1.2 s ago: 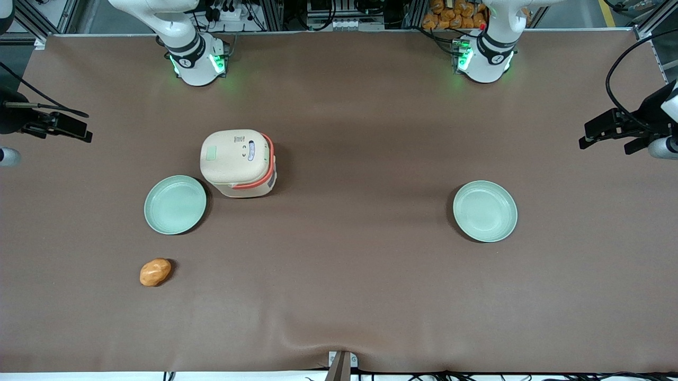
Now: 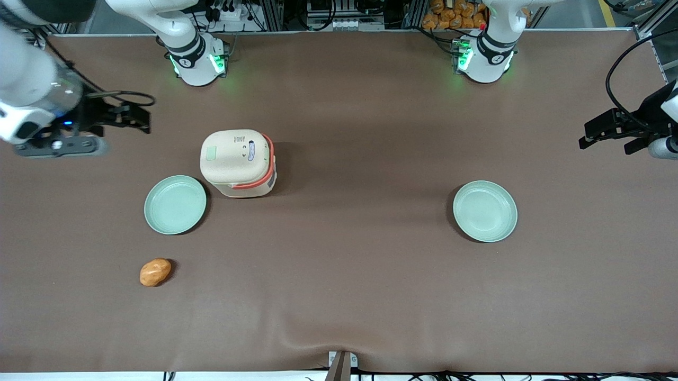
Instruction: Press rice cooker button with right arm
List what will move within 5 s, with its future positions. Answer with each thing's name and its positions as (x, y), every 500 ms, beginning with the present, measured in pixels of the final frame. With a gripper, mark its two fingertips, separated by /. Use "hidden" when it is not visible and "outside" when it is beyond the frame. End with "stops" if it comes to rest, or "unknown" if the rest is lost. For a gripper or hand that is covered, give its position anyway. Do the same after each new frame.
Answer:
white rice cooker lid: (234, 156) (234, 156) (234, 156) (234, 156) (234, 156) (234, 156) (234, 156) (234, 156) (233, 152) (241, 143) (251, 138)
gripper: (106, 133)/(148, 130) (159, 135)/(198, 130) (187, 146)/(214, 143) (199, 151)/(200, 151) (201, 150)/(201, 150) (209, 149)/(209, 149) (212, 150)/(212, 150) (213, 151)/(213, 151) (210, 148)/(210, 148) (188, 148)/(201, 146) (142, 150)/(181, 147)

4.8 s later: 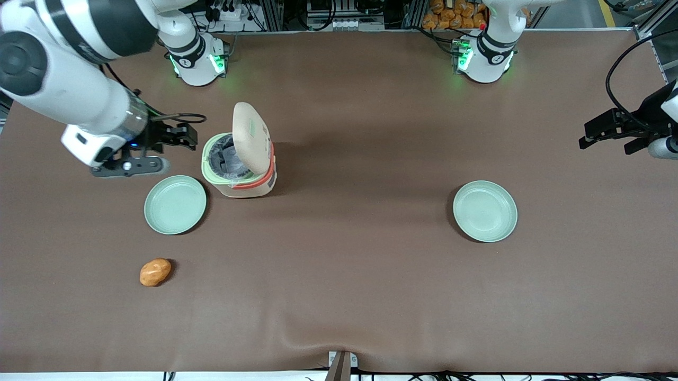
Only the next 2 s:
gripper: (164, 149)/(194, 146) (115, 149)/(155, 148) (54, 140)/(96, 139) (44, 131)/(88, 131) (46, 127)/(90, 127)

